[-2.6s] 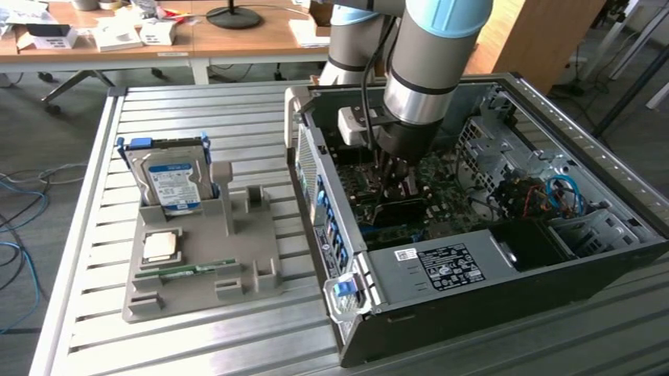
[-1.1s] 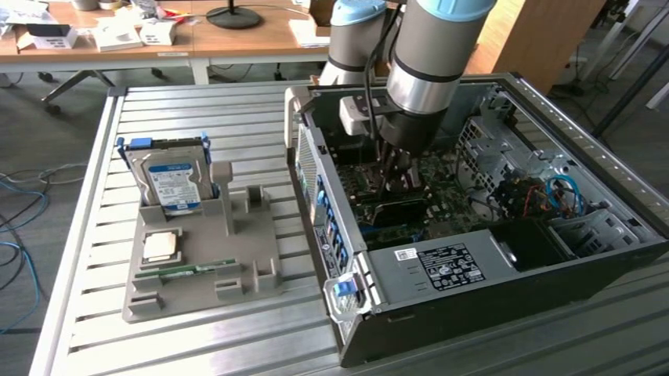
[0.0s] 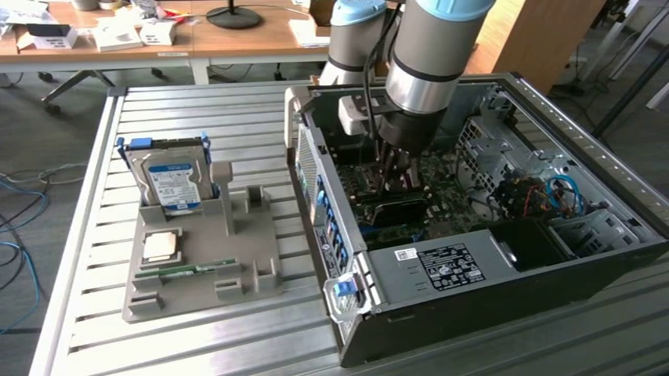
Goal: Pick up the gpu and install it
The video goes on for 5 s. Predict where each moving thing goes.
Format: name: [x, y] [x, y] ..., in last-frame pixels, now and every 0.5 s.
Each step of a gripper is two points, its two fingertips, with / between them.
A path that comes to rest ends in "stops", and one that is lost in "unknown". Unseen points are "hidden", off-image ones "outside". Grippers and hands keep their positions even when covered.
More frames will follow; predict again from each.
gripper: [382, 190]/[382, 190] [382, 190]/[383, 190] [383, 189]/[383, 189] [384, 188]/[384, 188] [384, 186]/[384, 186] [386, 182]/[386, 182] [388, 176]/[388, 177] [390, 171]/[390, 171] [392, 166]/[392, 166] stops

